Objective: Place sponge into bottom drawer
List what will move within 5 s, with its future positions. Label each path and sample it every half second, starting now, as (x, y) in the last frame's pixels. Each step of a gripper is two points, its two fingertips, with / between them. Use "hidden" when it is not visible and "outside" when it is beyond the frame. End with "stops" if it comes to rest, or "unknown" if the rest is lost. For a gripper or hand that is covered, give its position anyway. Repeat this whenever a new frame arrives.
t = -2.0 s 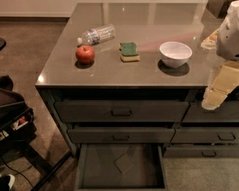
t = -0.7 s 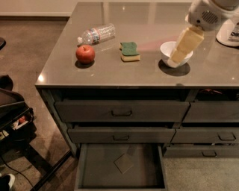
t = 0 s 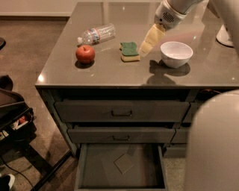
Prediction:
robot gripper with yellow fingers: (141, 54)/(151, 36) (139, 52)/(148, 34) (130, 51)/(139, 34) (120, 55)/(129, 37) (118, 59)/(127, 41) (120, 63)/(128, 45) (121, 65)/(128, 46) (121, 63)/(125, 50) (120, 62)/(124, 52) stops

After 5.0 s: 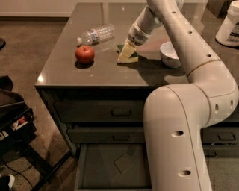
green and yellow sponge: (127, 54) (136, 50) (145, 46) (150, 45) (149, 51) (155, 72) (162, 93) (162, 110) (162, 121) (161, 132) (157, 153)
robot gripper with yellow fingers: (120, 62)/(124, 52) (126, 56)/(130, 48) (133, 50)/(137, 43) (137, 48)/(141, 42) (136, 53)/(139, 47) (142, 71)/(144, 65) (148, 88)/(149, 82) (148, 105)/(150, 101) (149, 115)/(151, 111) (150, 125)/(151, 121) (148, 145)/(149, 143)

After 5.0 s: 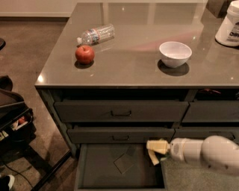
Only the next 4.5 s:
green and yellow sponge: (157, 153) (156, 157) (155, 158) (149, 155) (140, 160) (134, 165) (130, 168) (130, 168) (130, 168) (129, 177)
robot gripper with yellow fingers: (148, 145)/(149, 143) (147, 149)/(149, 148) (147, 150)/(148, 149) (141, 148)/(143, 148) (134, 153)/(135, 152) (128, 159)/(129, 158) (124, 162)/(125, 161) (124, 162)/(125, 161) (123, 162)/(125, 161) (120, 161)/(123, 162)

